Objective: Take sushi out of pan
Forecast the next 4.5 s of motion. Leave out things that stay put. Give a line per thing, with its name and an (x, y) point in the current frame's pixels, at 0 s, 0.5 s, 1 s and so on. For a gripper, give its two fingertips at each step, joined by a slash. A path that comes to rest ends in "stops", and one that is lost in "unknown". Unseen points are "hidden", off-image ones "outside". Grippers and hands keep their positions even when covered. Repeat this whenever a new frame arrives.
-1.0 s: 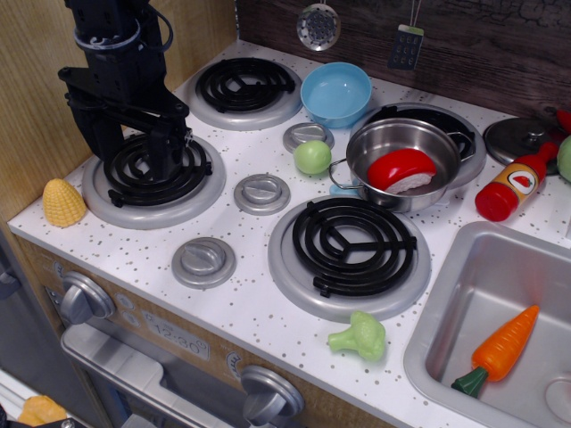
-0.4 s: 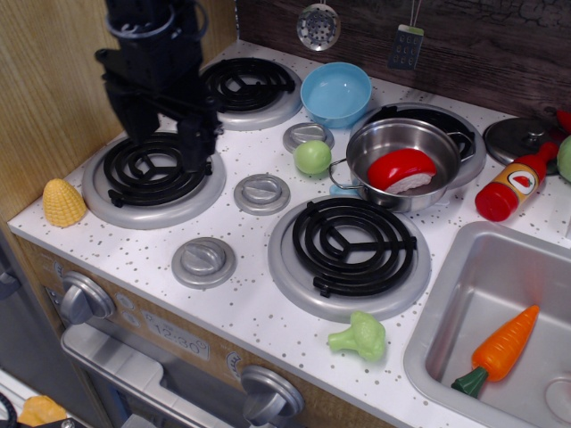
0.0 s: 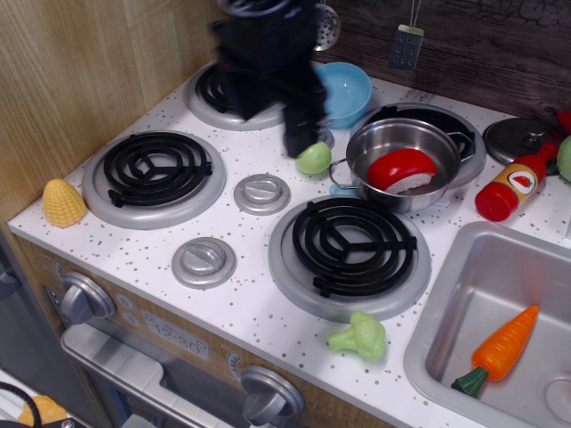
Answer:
red and white toy sushi: (401, 171) (401, 171) (401, 171) (401, 171) (401, 171) (396, 166) (387, 120) (366, 165) (366, 204) (356, 235)
black robot gripper: (247, 118)/(298, 155) (356, 124)/(401, 162) (399, 139)/(441, 178) (386, 150)/(423, 186) (382, 160)/(417, 194) (381, 160)/(407, 188) (374, 120)/(398, 145) (350, 166)/(381, 192) (350, 206)/(385, 229) (338, 237)/(376, 259)

